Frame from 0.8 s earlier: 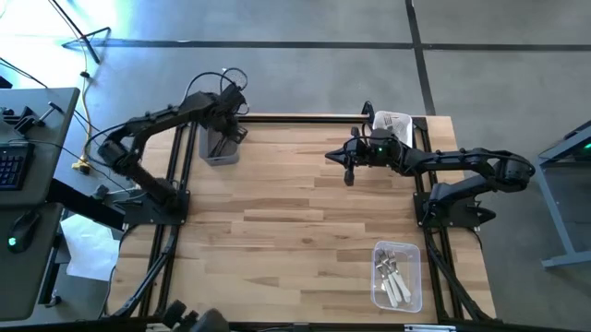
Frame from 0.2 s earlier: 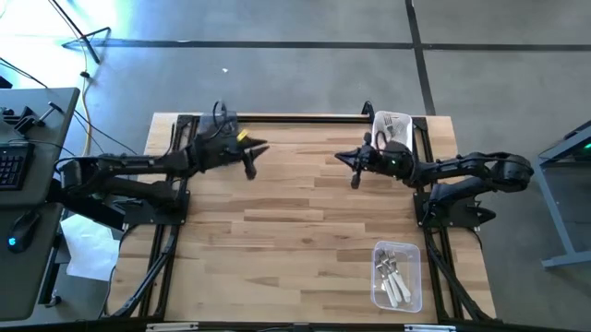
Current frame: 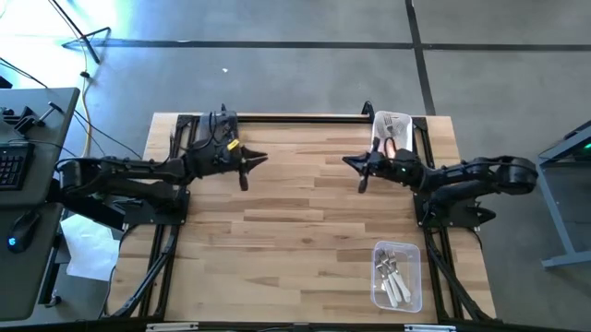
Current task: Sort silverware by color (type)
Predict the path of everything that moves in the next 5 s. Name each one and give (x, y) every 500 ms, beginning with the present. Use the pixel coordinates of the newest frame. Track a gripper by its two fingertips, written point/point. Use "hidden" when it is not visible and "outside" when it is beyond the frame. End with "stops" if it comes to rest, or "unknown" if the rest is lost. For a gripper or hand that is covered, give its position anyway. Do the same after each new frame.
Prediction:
robot's left gripper: (268, 153)/(268, 156) (256, 163)/(256, 163) (246, 170)/(246, 170) (240, 167)/(240, 167) (232, 164)/(232, 164) stops
robot's right gripper: (341, 157)/(341, 157) (359, 161)/(359, 161) (367, 161)/(367, 161) (374, 159)/(374, 159) stops

